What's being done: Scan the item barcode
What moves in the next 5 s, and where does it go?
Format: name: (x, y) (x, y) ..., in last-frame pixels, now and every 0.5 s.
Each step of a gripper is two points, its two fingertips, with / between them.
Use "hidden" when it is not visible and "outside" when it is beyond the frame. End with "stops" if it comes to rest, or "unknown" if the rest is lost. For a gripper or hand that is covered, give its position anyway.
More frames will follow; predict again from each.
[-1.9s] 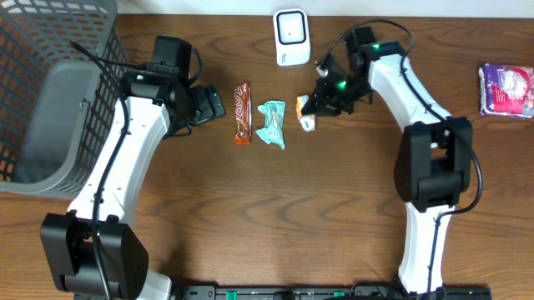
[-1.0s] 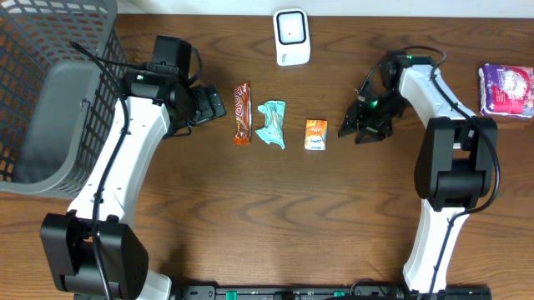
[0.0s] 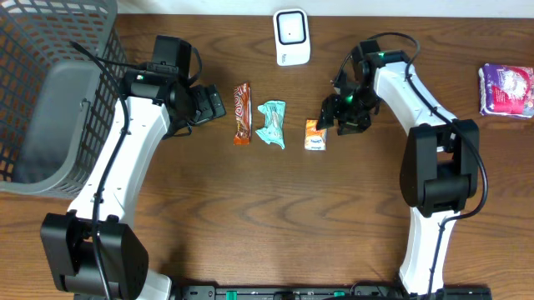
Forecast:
small orange and white packet: (315, 134) (314, 136) (313, 136) (326, 114) (316, 102) (302, 108) stops
right gripper: (317, 127)/(339, 133) (314, 136)/(322, 140) (314, 135)/(318, 138) (328, 115)/(330, 118) (318, 103)/(319, 107) (304, 108)/(305, 112) stops

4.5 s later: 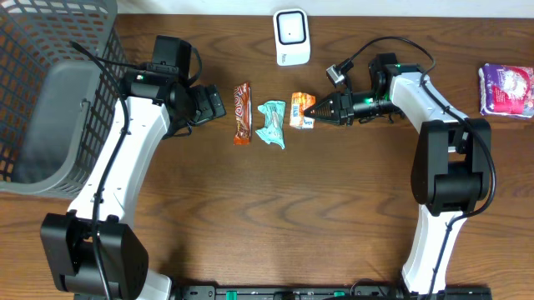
small orange and white packet: (302, 111) (302, 111) (301, 112) (301, 112) hidden hidden hidden (305, 34) hidden hidden hidden
right gripper: (304, 112)/(305, 115) (303, 112)/(305, 116) (303, 113)/(304, 116) (303, 110)/(305, 113) (310, 92)/(313, 93) (317, 73)/(321, 74) (314, 52)/(320, 52) (302, 35)/(308, 35) (299, 30)/(305, 30) (292, 32)/(298, 30) (299, 32)/(305, 30)

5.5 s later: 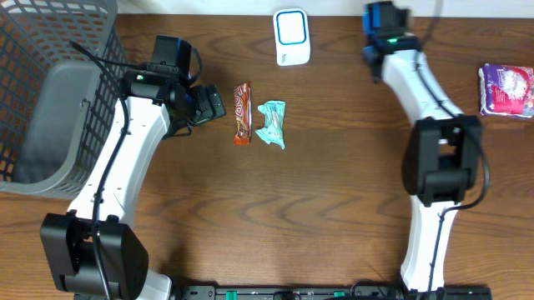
right gripper: (382, 40)/(389, 40) (372, 50)/(389, 50) (363, 59)/(390, 59) (322, 81)/(355, 81) (286, 100)/(319, 99) (275, 105)/(306, 105) (269, 110)/(296, 110) (263, 115)/(286, 114) (262, 120)/(281, 118) (263, 122)/(280, 119) (272, 123)/(285, 121)

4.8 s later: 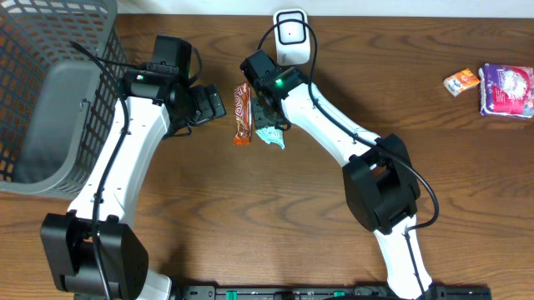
teal snack wrapper: (271, 123) (289, 127) (307, 130) (325, 133) (331, 134) stops
right gripper: (264, 122)/(279, 119) (283, 124)/(296, 123) (301, 127)/(313, 126) (320, 130)/(330, 130) (318, 127)/(346, 125) (306, 130)/(338, 125) (293, 134)/(322, 125) (290, 135)/(319, 125) (290, 135)/(319, 125) (296, 138)/(323, 127) (309, 140)/(330, 125)

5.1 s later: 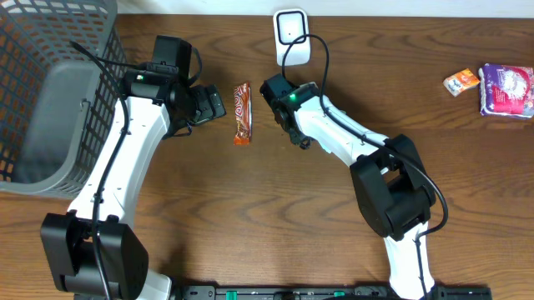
teal snack wrapper: (332, 132) (324, 131) (315, 130) (305, 128) (302, 125) (303, 125) (302, 127) (302, 126) (304, 129) (300, 136) (300, 138)
right gripper: (312, 141)/(332, 124) (309, 137)/(325, 125) (306, 133)/(318, 126) (301, 126)/(309, 124) (300, 118)/(306, 120) (293, 115)/(316, 114) (295, 129)/(314, 127) (300, 135)/(312, 132) (299, 136)/(310, 133) (294, 139)/(305, 136) (291, 136)/(304, 133)

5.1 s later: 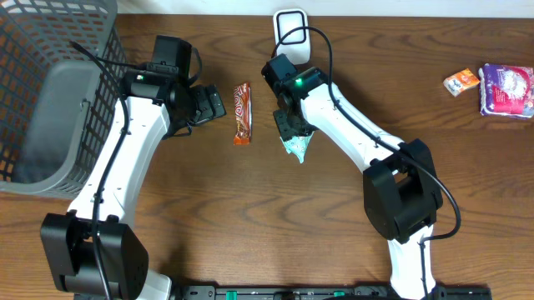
right gripper: (290, 135)/(304, 132) (282, 131)/(305, 125) (272, 127)/(305, 121) (271, 123)/(305, 119) (272, 120)/(304, 116) (273, 119)/(304, 113) (277, 128)/(304, 118) (284, 134)/(303, 125) (287, 136)/(300, 129) stops

